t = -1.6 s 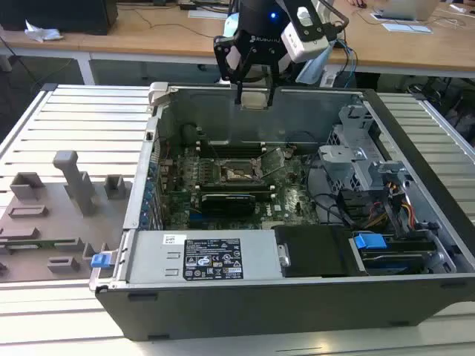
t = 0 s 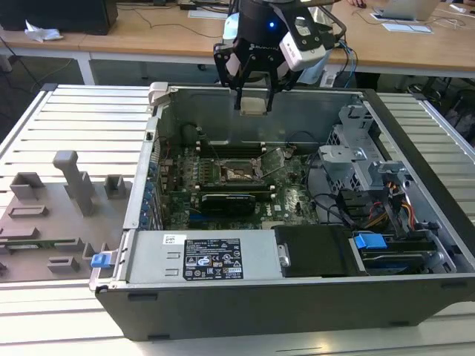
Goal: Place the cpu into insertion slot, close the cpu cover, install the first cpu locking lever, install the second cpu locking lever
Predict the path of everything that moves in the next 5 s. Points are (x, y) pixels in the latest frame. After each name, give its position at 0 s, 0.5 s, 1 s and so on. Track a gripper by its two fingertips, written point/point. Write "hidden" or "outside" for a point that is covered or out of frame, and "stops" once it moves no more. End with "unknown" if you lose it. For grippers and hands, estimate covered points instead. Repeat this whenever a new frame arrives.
square silver CPU: (253, 107) (253, 108) (253, 109) (253, 110) (252, 111) (252, 113) (252, 115) (252, 117) (251, 119) stops
gripper: (265, 110)/(239, 108) (265, 110)/(239, 109) (265, 111)/(239, 110) (264, 113)/(239, 112) (264, 114)/(239, 113) (264, 116)/(239, 115) (264, 118)/(239, 117) (263, 119)/(239, 118) (263, 121)/(238, 120) stops

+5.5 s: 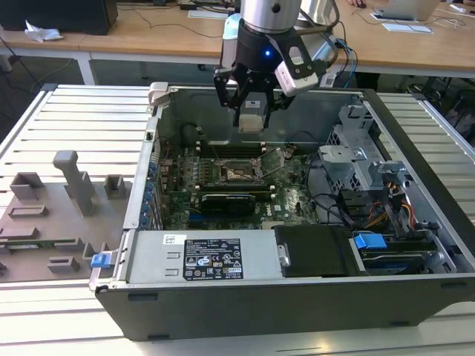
square silver CPU: (251, 124) (251, 125) (251, 127) (250, 128) (250, 128) (250, 129) (250, 130) (250, 133) (249, 136) (249, 138) (249, 140)
gripper: (262, 126)/(238, 125) (262, 128)/(238, 127) (262, 129)/(238, 128) (262, 130)/(238, 129) (262, 131)/(238, 130) (262, 131)/(237, 130) (261, 132)/(237, 132) (261, 135)/(237, 134) (261, 138)/(237, 137) (260, 141)/(237, 140) (260, 141)/(236, 141)

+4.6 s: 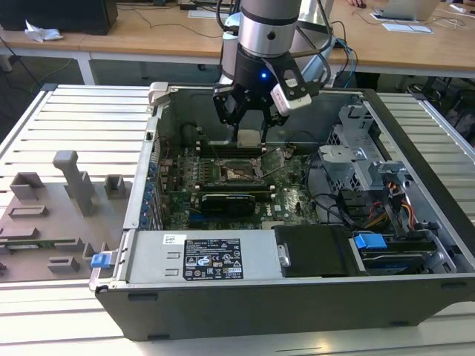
square silver CPU: (249, 139) (249, 141) (248, 143) (248, 145) stops
gripper: (260, 141)/(237, 140) (260, 142)/(236, 141) (259, 145)/(236, 144) (258, 148)/(236, 147) (258, 149)/(236, 149) stops

